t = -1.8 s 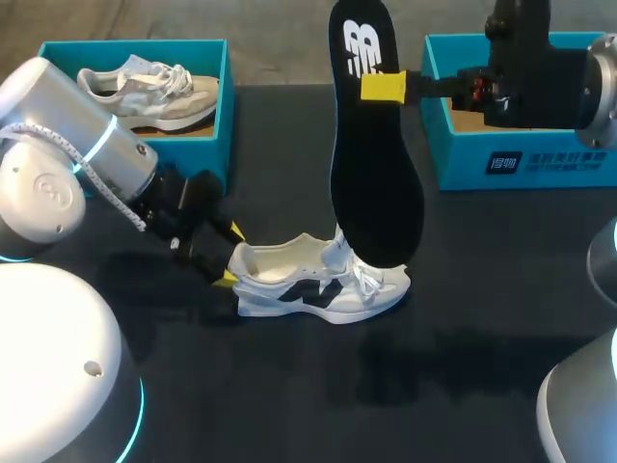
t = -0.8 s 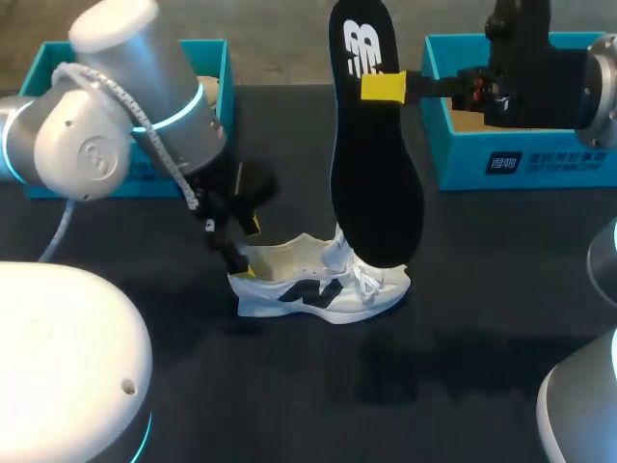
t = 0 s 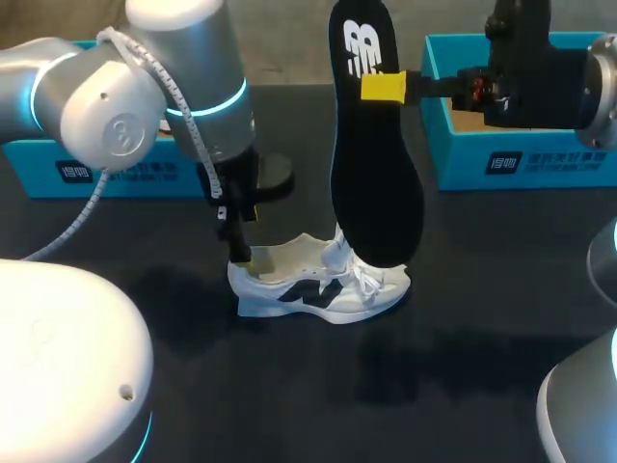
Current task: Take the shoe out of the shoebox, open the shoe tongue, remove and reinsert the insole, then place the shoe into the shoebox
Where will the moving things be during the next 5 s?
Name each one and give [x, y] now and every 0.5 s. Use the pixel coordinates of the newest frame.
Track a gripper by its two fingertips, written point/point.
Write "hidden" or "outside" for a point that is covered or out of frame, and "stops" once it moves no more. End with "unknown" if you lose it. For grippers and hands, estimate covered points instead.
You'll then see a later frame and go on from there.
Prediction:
white sneaker: [317, 280] [317, 280] [317, 280] [317, 280] [317, 280] [317, 280] [316, 276] [315, 271] [314, 266] [320, 259] [326, 251]
robot's left gripper: [249, 223]/[246, 264] [251, 223]/[248, 264] [254, 216]/[250, 258] [285, 208]/[281, 248] [311, 225]/[306, 262] [311, 240]/[308, 264] [309, 248]/[308, 258] [308, 251]/[307, 253] [312, 240]/[310, 241] [316, 224]/[313, 224] [333, 224]/[330, 224]

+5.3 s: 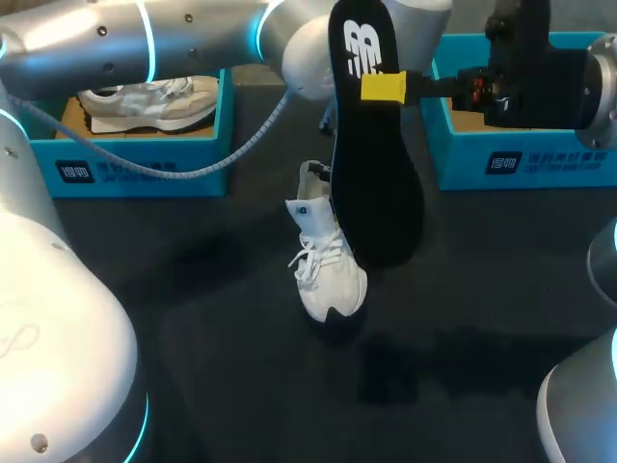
white sneaker: [330, 247] [328, 251] [328, 255] [331, 259] [325, 266] [319, 276] [319, 283] [322, 284] stops
robot's left gripper: [336, 226]/[334, 226] [341, 238]/[339, 238] [349, 240]/[336, 237] [347, 241]/[344, 241] [338, 246]/[336, 245] [326, 251]/[323, 250] [328, 263]/[326, 262] [353, 259]/[329, 256] [377, 208]/[325, 213] [378, 178]/[324, 186] [366, 168]/[312, 180]

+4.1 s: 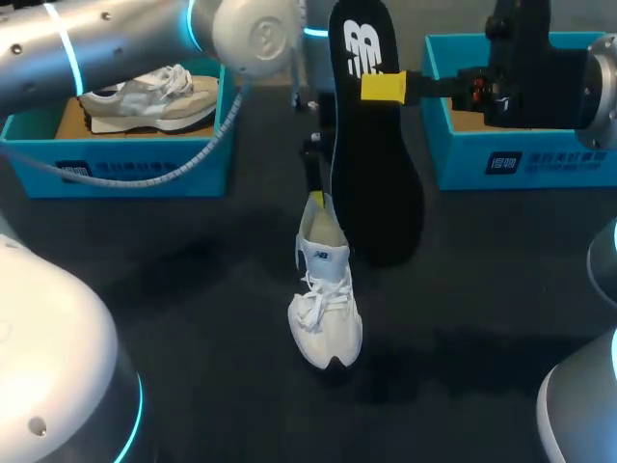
black and blue insole: [373, 138] [373, 138] [373, 138] [380, 129] [393, 109] [402, 91] [401, 83] [387, 90] [356, 109] [336, 121] [341, 120]
robot's left gripper: [377, 200]/[325, 205] [377, 175]/[323, 184] [365, 169]/[311, 181] [373, 153]/[321, 171] [369, 99]/[323, 133] [353, 77]/[318, 118] [337, 68]/[316, 114] [338, 73]/[329, 119] [347, 74]/[343, 119] [345, 75]/[340, 120] [342, 89]/[339, 118]
robot's right gripper: [361, 87]/[361, 87] [361, 87]/[361, 87] [361, 87]/[361, 87] [362, 86]/[361, 86] [396, 37]/[396, 38] [405, 9]/[405, 11] [399, 19]/[399, 21] [384, 31]/[384, 33] [347, 50]/[347, 52] [344, 58]/[344, 60] [350, 61]/[350, 63]

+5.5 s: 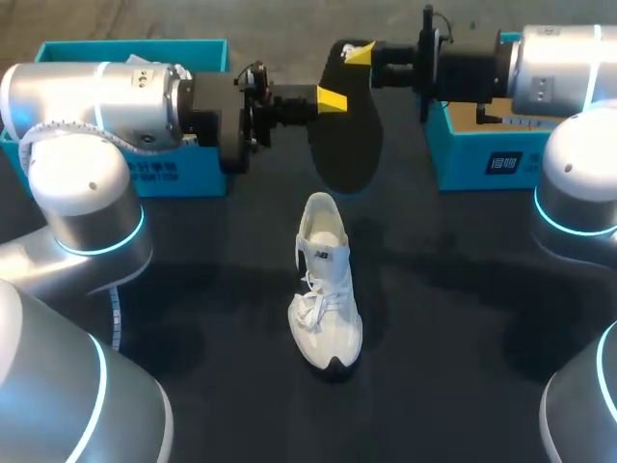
black and blue insole: [346, 120] [330, 117] [319, 115] [312, 113] [309, 109] [308, 108] [310, 116] [310, 113] [308, 107] [308, 105] [311, 116]
robot's left gripper: [346, 107]/[345, 110] [330, 103]/[330, 106] [317, 101]/[317, 104] [311, 98]/[311, 101] [310, 98]/[310, 101] [306, 93]/[307, 97] [304, 111]/[304, 116] [303, 106]/[302, 110] [304, 100]/[302, 102] [305, 103]/[304, 104] [307, 105]/[306, 104]
robot's right gripper: [346, 62]/[346, 64] [354, 50]/[355, 94] [391, 56]/[388, 104] [413, 63]/[408, 109] [417, 68]/[412, 114] stops

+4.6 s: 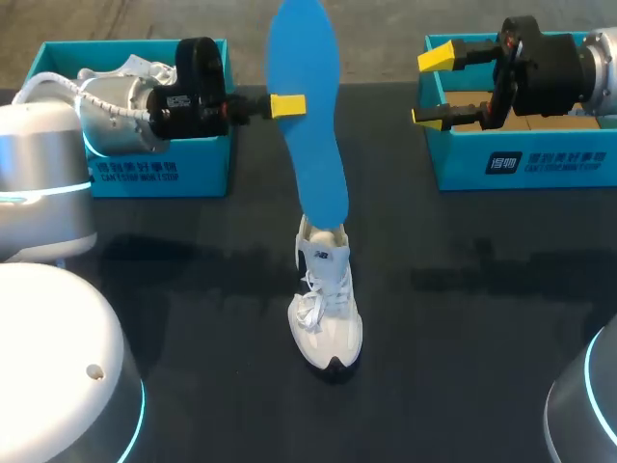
black and blue insole: [308, 107] [311, 119] [310, 137] stops
robot's left gripper: [305, 103]/[304, 103] [308, 108]/[307, 107] [309, 119]/[308, 117] stops
robot's right gripper: [418, 68]/[413, 114] [418, 68]/[412, 114] [417, 68]/[412, 114] [417, 68]/[412, 114] [411, 63]/[410, 109] [372, 53]/[392, 100] [328, 32]/[367, 78] [312, 38]/[369, 78] [290, 56]/[359, 83] [263, 74]/[337, 88] [260, 95]/[334, 94]

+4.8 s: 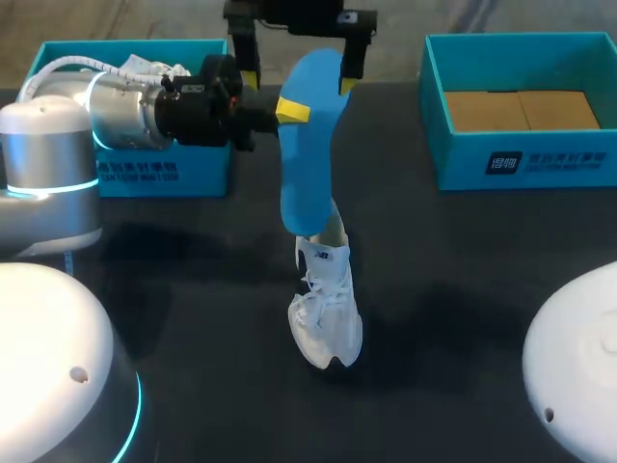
robot's right gripper: [261, 87]/[336, 92] [258, 101]/[331, 97] [249, 104]/[322, 101] [264, 100]/[338, 100] [290, 93]/[362, 97] [322, 81]/[391, 92] [353, 81]/[414, 100] [380, 93]/[427, 119] [396, 104]/[424, 139] [406, 110]/[416, 150] [404, 110]/[415, 150]

